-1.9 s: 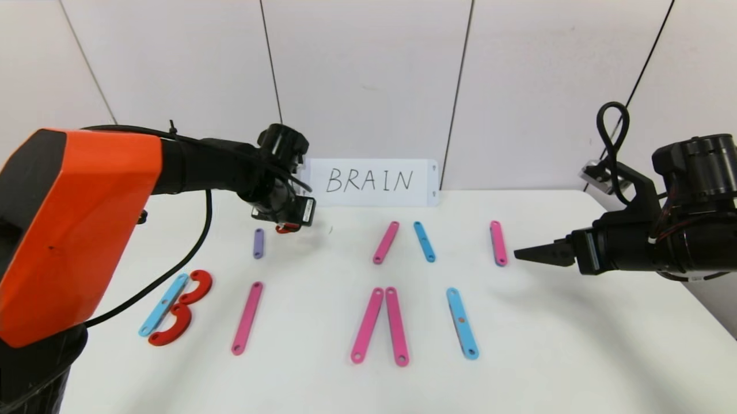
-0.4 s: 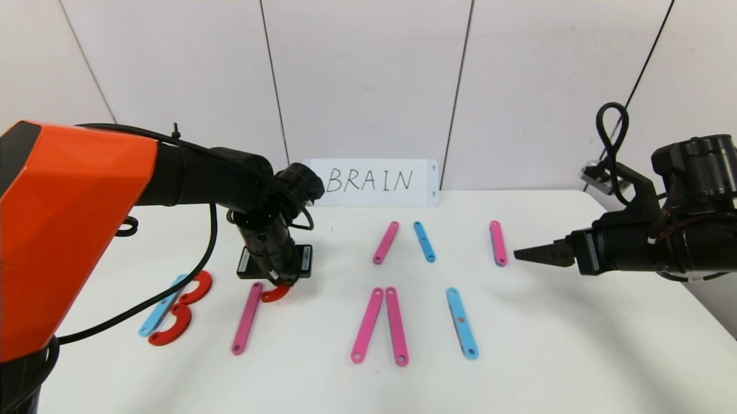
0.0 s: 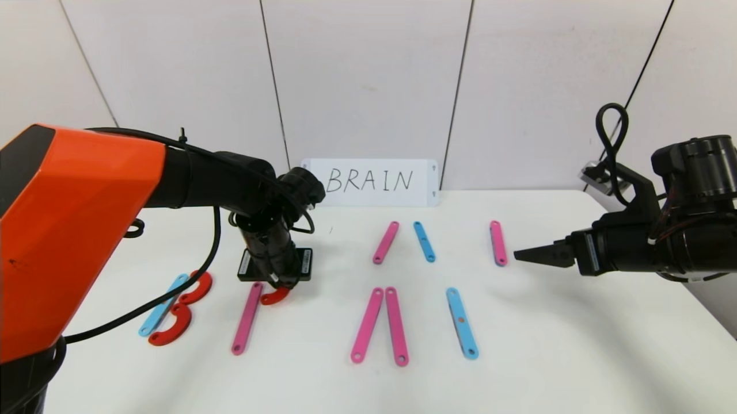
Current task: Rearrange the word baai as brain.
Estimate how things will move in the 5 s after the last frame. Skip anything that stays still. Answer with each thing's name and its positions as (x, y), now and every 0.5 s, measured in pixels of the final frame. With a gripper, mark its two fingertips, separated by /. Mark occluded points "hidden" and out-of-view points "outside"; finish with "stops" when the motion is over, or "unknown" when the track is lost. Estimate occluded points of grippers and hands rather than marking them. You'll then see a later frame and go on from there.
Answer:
robot's left gripper: (280, 283)/(288, 283) (280, 283)/(289, 283) (267, 280)/(305, 280) (262, 272)/(314, 272) (245, 251)/(295, 246) (234, 236)/(281, 229) (233, 242)/(278, 235) (242, 243)/(272, 239) (254, 243)/(260, 242) (253, 240)/(259, 239) (250, 230)/(257, 229)

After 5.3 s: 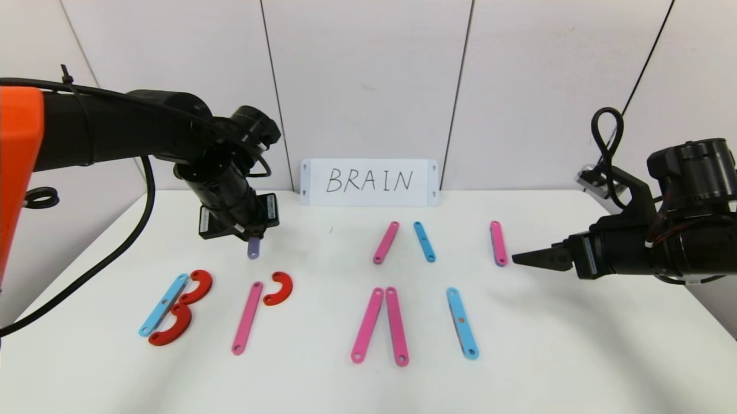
short purple strip: (254, 241) (259, 274) (264, 303) (269, 314) (271, 321) (271, 326) stops
robot's left gripper: (250, 237)/(258, 235) (255, 264)/(263, 262) (259, 298)/(268, 296) (263, 307)/(271, 305) (267, 314)/(275, 311) (265, 320)/(274, 317) (265, 324)/(273, 321) (264, 323)/(272, 320) (264, 323)/(272, 320) (254, 327)/(284, 314) (240, 330)/(298, 306)

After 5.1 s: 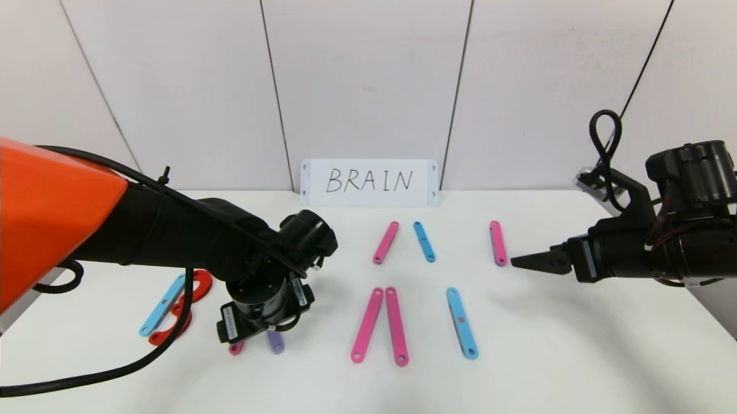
robot's left gripper: (240, 330)/(298, 305) (240, 324)/(298, 299) (237, 294)/(294, 275) (235, 256)/(287, 248) (213, 225)/(256, 235) (177, 202)/(217, 210) (172, 199)/(213, 207) (174, 201)/(214, 209) (178, 206)/(217, 214) stops
robot's right gripper: (520, 259)/(557, 250) (520, 259)/(557, 250) (519, 259)/(556, 249) (517, 252)/(556, 242) (506, 236)/(549, 225) (467, 199)/(515, 195) (413, 201)/(460, 197) (386, 221)/(430, 216) (375, 230)/(417, 224) (373, 237)/(413, 231) (385, 237)/(400, 235)

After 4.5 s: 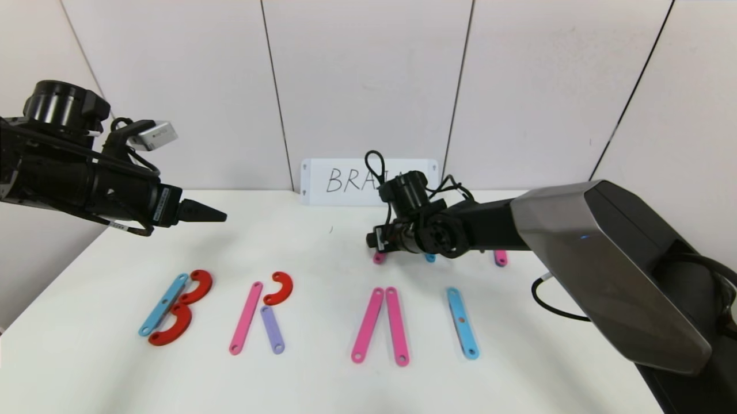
long pink strip: (386, 243) (390, 245) (396, 243) (405, 235) (420, 236) (455, 261) (489, 286) (509, 302) (510, 307) stops
robot's right gripper: (374, 237)/(413, 231) (386, 236)/(399, 235) (388, 236)/(394, 235) (393, 229)/(399, 228) (418, 220)/(425, 220) (463, 251)/(472, 251) (491, 274)/(499, 274) (501, 286)/(509, 287) (501, 292)/(509, 293) (500, 293)/(508, 294) (495, 295)/(512, 296)

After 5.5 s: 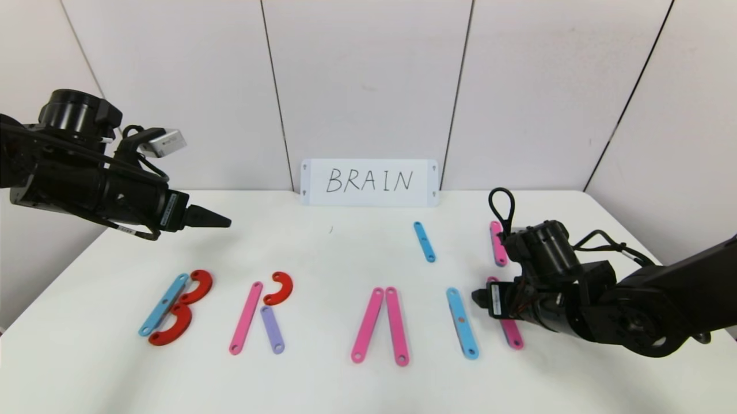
robot's right gripper: (481, 294)/(530, 295) (484, 299)/(539, 295) (497, 315)/(555, 308) (506, 318)/(565, 313) (503, 309)/(561, 304) (469, 253)/(522, 248) (431, 225)/(477, 219) (415, 227)/(457, 221) (409, 235)/(449, 229) (408, 239)/(448, 233) (409, 241)/(446, 235)

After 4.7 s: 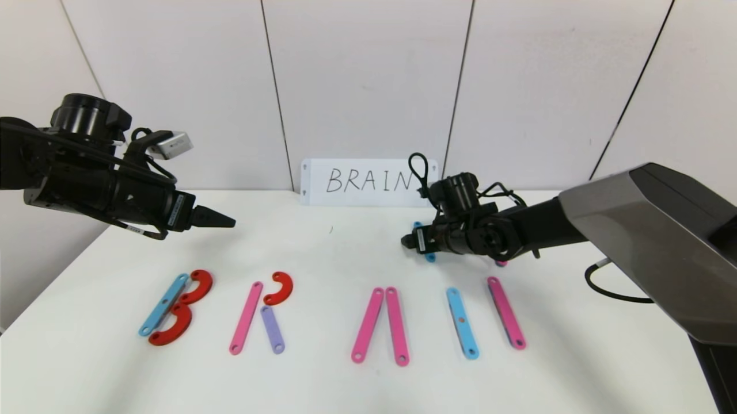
long blue strip: (425, 241) (425, 241) (426, 241) (427, 240) (433, 227) (456, 221) (508, 246) (539, 279) (543, 297) stops
robot's right gripper: (408, 240)/(447, 234) (414, 240)/(441, 236) (425, 238)/(431, 237) (425, 236)/(431, 235) (429, 222)/(435, 221) (449, 211)/(455, 209) (504, 235)/(510, 233) (541, 278)/(547, 275) (537, 292)/(542, 289) (538, 298)/(543, 295) (531, 292)/(536, 290)

